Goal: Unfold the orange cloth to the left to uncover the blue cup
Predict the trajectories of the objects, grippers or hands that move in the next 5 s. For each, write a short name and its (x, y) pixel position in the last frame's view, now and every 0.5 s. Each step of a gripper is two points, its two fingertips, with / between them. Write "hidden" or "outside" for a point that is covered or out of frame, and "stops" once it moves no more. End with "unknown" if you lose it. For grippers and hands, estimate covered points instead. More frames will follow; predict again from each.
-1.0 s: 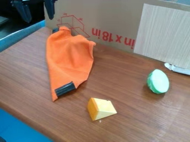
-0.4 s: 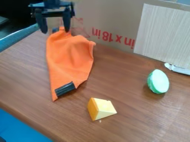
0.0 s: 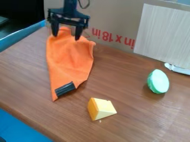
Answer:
orange cloth: (69, 60) (69, 60) (69, 60) (69, 60) (69, 60) (69, 60) (70, 59) (69, 59) (66, 59) (56, 55) (48, 56)
black robot gripper: (55, 36)/(77, 40) (66, 31)/(86, 35) (73, 35)/(92, 37) (77, 38)/(95, 41) (81, 41)/(98, 45) (83, 42)/(95, 45) (88, 41)/(94, 40) (72, 28)/(78, 26) (51, 22)/(56, 21) (26, 21)/(31, 19) (7, 30)/(11, 29)

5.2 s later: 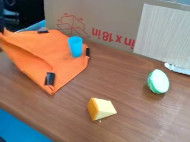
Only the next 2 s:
orange cloth: (45, 57) (40, 58) (37, 59) stops
blue cup: (76, 47) (69, 46) (65, 46) stops
black robot gripper: (0, 34)/(3, 33) outside outside (0, 48)/(1, 44) (0, 36)/(4, 32)

